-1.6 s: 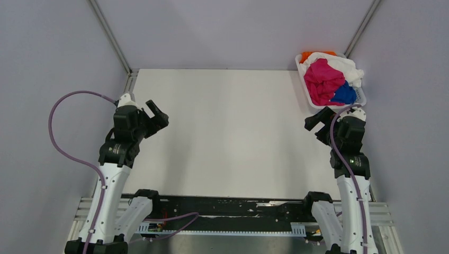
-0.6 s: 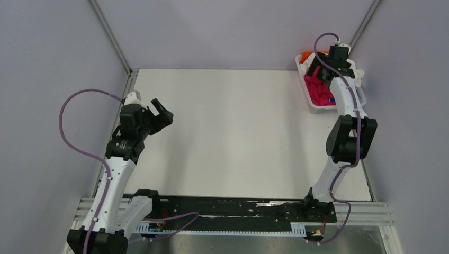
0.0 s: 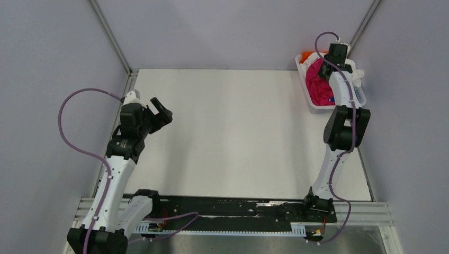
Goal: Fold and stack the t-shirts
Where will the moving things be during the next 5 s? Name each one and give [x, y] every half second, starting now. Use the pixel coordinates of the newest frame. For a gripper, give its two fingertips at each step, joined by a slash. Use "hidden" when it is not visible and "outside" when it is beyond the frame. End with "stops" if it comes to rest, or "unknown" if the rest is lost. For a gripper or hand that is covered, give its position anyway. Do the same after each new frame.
crimson t-shirt: [323, 83] [300, 68] [268, 65] [232, 104] [245, 138] stops
robot's left gripper: [153, 122]/[170, 112] [148, 121]/[165, 111] [148, 121]/[165, 111] [150, 126]/[167, 116] [179, 143]/[194, 136] [206, 141]/[222, 139] [215, 138]/[228, 139] [220, 137]/[228, 138] [221, 137]/[226, 137] [221, 139]/[225, 139] [221, 133]/[221, 133]
robot's right gripper: [325, 76]/[326, 76] [340, 24]/[341, 25] [292, 6]/[293, 6] [258, 59]/[259, 59] [282, 125]/[298, 136] [285, 116]/[303, 125] [285, 118]/[303, 127] [285, 119]/[303, 128] [286, 120]/[304, 128] [287, 123]/[306, 132] [287, 124]/[305, 134]

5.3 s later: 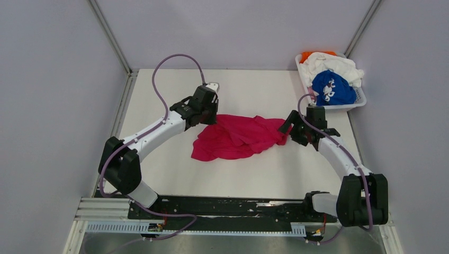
crimson t-shirt: [238, 137] [237, 137] [236, 126] [234, 95] [253, 110] [238, 143] [233, 150] [231, 151] [231, 151] [235, 135] [236, 124]
robot's left gripper: [216, 120]/[216, 120] [213, 122]/[213, 122] [206, 116]/[206, 116] [179, 62]/[179, 62] [141, 64]/[141, 64] [177, 73]/[178, 73] [184, 95]/[202, 98] [180, 116]/[199, 114] [178, 148]/[196, 142] [176, 130]/[193, 124] [178, 110]/[195, 106]
robot's right gripper: [278, 130]/[291, 138] [273, 133]/[278, 136] [289, 114]/[289, 114] [324, 63]/[325, 63] [363, 70]/[364, 69] [310, 54]/[311, 54] [268, 83]/[286, 88] [263, 114]/[280, 119] [259, 138]/[276, 145] [267, 113]/[282, 122] [275, 100]/[291, 109]

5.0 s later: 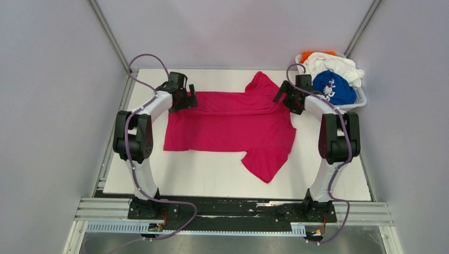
crimson t-shirt: [236, 123] [236, 123] [236, 123] [236, 123] [236, 123] [236, 123] [236, 124] [236, 124] [236, 114] [239, 96] [242, 99]
robot's left gripper: [178, 110]/[195, 106] [151, 141]/[169, 130] [159, 156]/[172, 145] [162, 153]/[170, 145] [167, 146]/[167, 146] [166, 147]/[166, 147] [166, 149]/[166, 149] [167, 152]/[167, 152] [168, 136]/[168, 136] [160, 81]/[160, 81] [132, 46]/[132, 46]
robot's right gripper: [274, 100]/[290, 110] [287, 119]/[304, 130] [291, 124]/[308, 134] [289, 128]/[306, 139] [290, 129]/[307, 140] [268, 144]/[287, 150] [258, 173]/[272, 175] [265, 180]/[269, 181] [276, 147]/[277, 147] [305, 89]/[306, 89] [340, 54]/[341, 54]

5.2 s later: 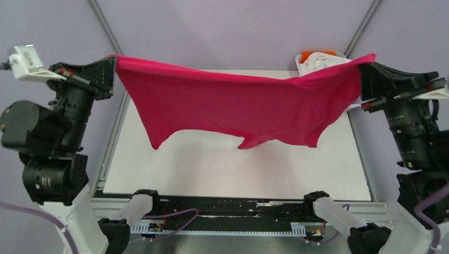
crimson t-shirt: [243, 103] [235, 132] [231, 145] [229, 145] [227, 143] stops
robot's left gripper: [113, 53]/[113, 53] [113, 66]/[113, 66] [156, 102]/[156, 102] [167, 99]/[167, 99] [168, 94]/[172, 92] [163, 90]/[178, 80] [172, 123]/[187, 115] [171, 125]/[187, 117] [170, 126]/[186, 119] [170, 123]/[186, 115] [171, 129]/[187, 122]
robot's right gripper: [362, 58]/[363, 57] [351, 65]/[352, 65] [294, 83]/[294, 83] [280, 87]/[280, 88] [274, 83]/[276, 84] [258, 83]/[274, 87] [248, 94]/[262, 101] [244, 86]/[257, 93] [238, 73]/[252, 78] [257, 95]/[274, 100] [269, 116]/[286, 123]

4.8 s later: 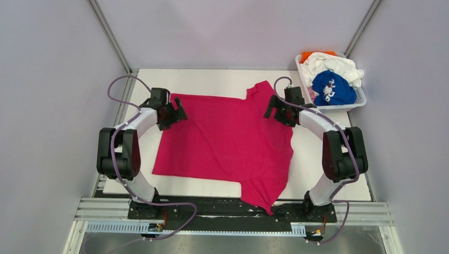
crimson t-shirt: [227, 141] [228, 141] [231, 127] stops
robot's left gripper: [171, 127]/[187, 119] [171, 126]/[186, 118] [171, 117]/[186, 109] [163, 118]/[179, 108] [161, 143]/[177, 132] [155, 150]/[172, 139] [152, 163]/[168, 149] [159, 165]/[167, 156] [162, 164]/[166, 159] [164, 158]/[164, 158] [161, 160]/[161, 160]
robot's right gripper: [265, 116]/[283, 123] [270, 107]/[287, 114] [273, 90]/[288, 98] [276, 99]/[293, 107] [270, 124]/[286, 133] [275, 131]/[291, 142] [278, 122]/[295, 133] [277, 126]/[294, 135] [277, 127]/[294, 136] [278, 130]/[295, 140] [254, 161]/[272, 162]

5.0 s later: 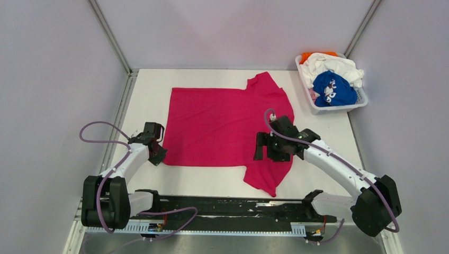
crimson t-shirt: [234, 129] [234, 129] [234, 129] [232, 133] [232, 131] [233, 126] [234, 123] [235, 120] stops
robot's left gripper: [161, 160]/[161, 160] [162, 159]/[162, 159] [162, 159]/[162, 159] [159, 164]/[159, 164] [163, 158]/[163, 158] [164, 145]/[164, 145] [162, 137]/[162, 137] [162, 133]/[162, 133] [161, 132]/[171, 121] [160, 123]/[173, 110] [171, 140]/[185, 128]
robot's right gripper: [255, 159]/[273, 160] [263, 191]/[272, 190] [266, 193]/[269, 193] [265, 199]/[265, 199] [259, 174]/[259, 174] [265, 151]/[266, 151] [270, 135]/[271, 135] [274, 123]/[275, 123] [273, 106]/[278, 104] [274, 119]/[294, 118] [284, 138]/[286, 138]

